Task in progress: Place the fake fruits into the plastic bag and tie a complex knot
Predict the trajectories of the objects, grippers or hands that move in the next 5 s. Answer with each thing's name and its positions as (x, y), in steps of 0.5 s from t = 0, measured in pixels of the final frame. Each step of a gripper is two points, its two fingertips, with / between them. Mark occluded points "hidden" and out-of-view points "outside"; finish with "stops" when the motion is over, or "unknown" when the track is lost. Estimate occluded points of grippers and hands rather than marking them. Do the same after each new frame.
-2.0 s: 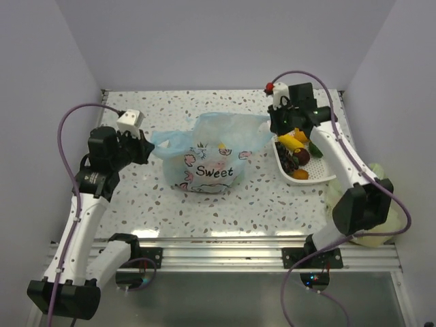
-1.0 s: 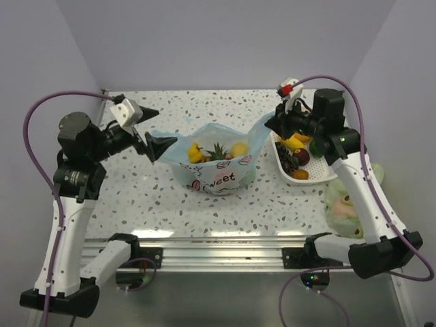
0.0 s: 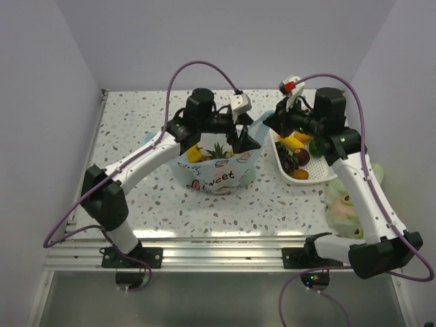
robot's left gripper: (255, 123)/(261, 145) (260, 133)/(261, 136) (257, 134)/(257, 134) (258, 138)/(258, 138) (239, 113)/(246, 130) (108, 94)/(131, 115) (132, 143)/(145, 166) (155, 150)/(162, 176) (179, 134)/(185, 161) (187, 137)/(187, 137) (162, 141)/(162, 141)
robot's right gripper: (264, 120)/(265, 120) (262, 121)/(263, 120) (269, 136)/(286, 119) (257, 148)/(267, 131) (255, 138)/(255, 138) (256, 134)/(256, 134) (256, 135)/(256, 135) (255, 135)/(255, 135) (255, 138)/(255, 138) (255, 138)/(255, 138) (258, 134)/(258, 134)

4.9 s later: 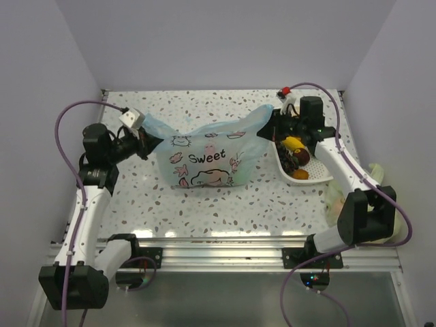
light blue printed plastic bag: (208, 152) (206, 158) (209, 156) (210, 157) (208, 155) (210, 161) (214, 161) (220, 158) stops
robot's left gripper: (162, 137)/(162, 137) (163, 148)/(163, 148) (168, 146)/(168, 146) (171, 146)/(171, 146) (169, 142)/(169, 142) (201, 156)/(201, 156) (208, 162)/(208, 162) (188, 188)/(188, 188) (186, 189)/(186, 189) (203, 178)/(203, 178) (213, 176)/(213, 176)
robot's right gripper: (259, 133)/(259, 133) (252, 140)/(260, 136) (251, 142)/(259, 123) (247, 142)/(252, 120) (244, 124)/(244, 124) (242, 136)/(242, 136) (251, 133)/(251, 133) (260, 142)/(260, 142) (258, 147)/(258, 147) (244, 138)/(244, 138) (241, 138)/(241, 138)

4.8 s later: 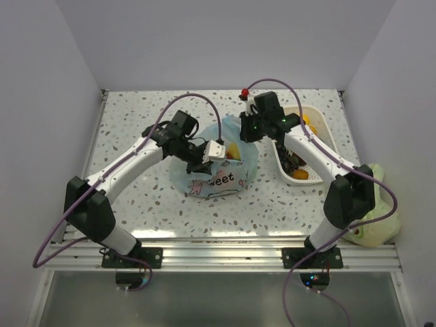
light blue printed plastic bag: (217, 161) (222, 161) (224, 160) (225, 160) (224, 162) (225, 157) (217, 160) (217, 167) stops
robot's left gripper: (213, 173)/(213, 173) (196, 199)/(196, 199) (189, 201)/(189, 201) (192, 199)/(192, 199) (193, 199)/(193, 199) (192, 196)/(192, 197) (213, 169)/(213, 169) (229, 153)/(229, 153) (222, 139)/(222, 139) (221, 163)/(220, 164) (222, 160)/(222, 160)
robot's right gripper: (241, 137)/(241, 137) (254, 128)/(254, 128) (250, 133)/(251, 133) (255, 141)/(268, 130) (241, 151)/(244, 128) (239, 127)/(240, 127) (230, 129)/(230, 129) (226, 138)/(226, 138) (223, 147)/(223, 147) (222, 148)/(223, 147) (226, 160)/(227, 152)

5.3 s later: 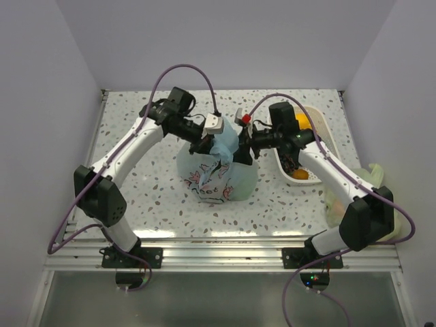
light blue printed plastic bag: (217, 165) (218, 165) (221, 168) (222, 170) (223, 173) (223, 172) (223, 171) (223, 171) (224, 164) (234, 158) (238, 162)
robot's left gripper: (220, 154)/(220, 154) (215, 154)/(215, 154) (226, 141)/(226, 141) (231, 144)/(231, 144) (241, 146)/(241, 147) (219, 139)/(217, 157) (193, 127)/(195, 142) (211, 131)/(211, 144) (215, 124)/(215, 124) (227, 108)/(227, 108) (224, 152)/(224, 152)
robot's right gripper: (229, 160)/(231, 147) (232, 156)/(234, 146) (230, 151)/(231, 146) (228, 160)/(229, 146) (225, 155)/(225, 152) (223, 157)/(224, 148) (225, 152)/(225, 152) (226, 154)/(226, 154) (229, 143)/(229, 143) (235, 130)/(235, 130) (235, 148)/(235, 148)

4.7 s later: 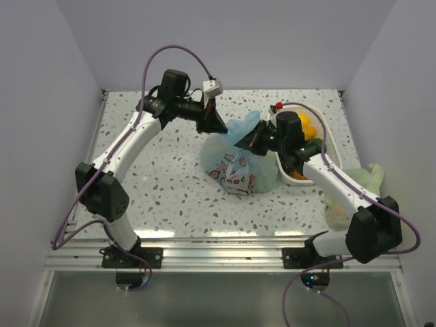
light blue printed plastic bag: (238, 160) (238, 163) (238, 166) (238, 165) (234, 162) (228, 164) (223, 174) (225, 179) (227, 179) (232, 179) (232, 179)
robot's left gripper: (228, 129)/(228, 129) (226, 154)/(226, 154) (229, 154)/(229, 154) (231, 159)/(231, 159) (231, 159)/(231, 159) (225, 147)/(225, 147) (212, 165)/(212, 165) (222, 174)/(222, 174) (226, 170)/(226, 170) (230, 167)/(230, 167) (231, 168)/(231, 168)
robot's right gripper: (236, 144)/(236, 144) (233, 147)/(233, 147) (239, 153)/(252, 144) (239, 165)/(245, 146) (234, 155)/(234, 155) (221, 135)/(221, 135) (225, 159)/(225, 159) (226, 161)/(226, 161) (225, 166)/(227, 167) (246, 161)/(257, 155) (260, 161)/(260, 160)

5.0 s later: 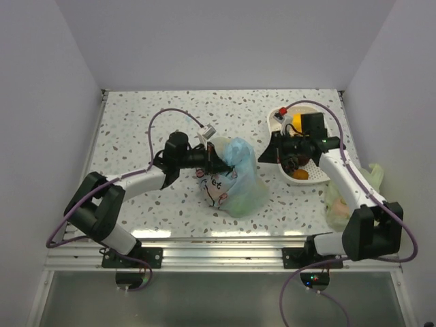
light blue printed plastic bag: (232, 179) (233, 180) (230, 180) (222, 180) (226, 183) (233, 185) (233, 185) (234, 185) (235, 186) (234, 186) (223, 181)
robot's left gripper: (231, 168)/(231, 168) (238, 171)/(238, 171) (246, 167)/(246, 167) (229, 156)/(229, 156) (229, 162)/(229, 162) (226, 168)/(226, 168) (226, 174)/(226, 175) (232, 175)/(232, 175) (241, 171)/(241, 171) (243, 168)/(243, 168) (241, 158)/(241, 158)
robot's right gripper: (258, 160)/(259, 160) (243, 171)/(249, 169) (229, 174)/(237, 170) (206, 168)/(212, 162) (236, 176)/(246, 166) (252, 169)/(259, 162) (253, 154)/(254, 154) (242, 170)/(243, 168) (238, 178)/(241, 173) (228, 168)/(232, 163) (218, 160)/(221, 156)

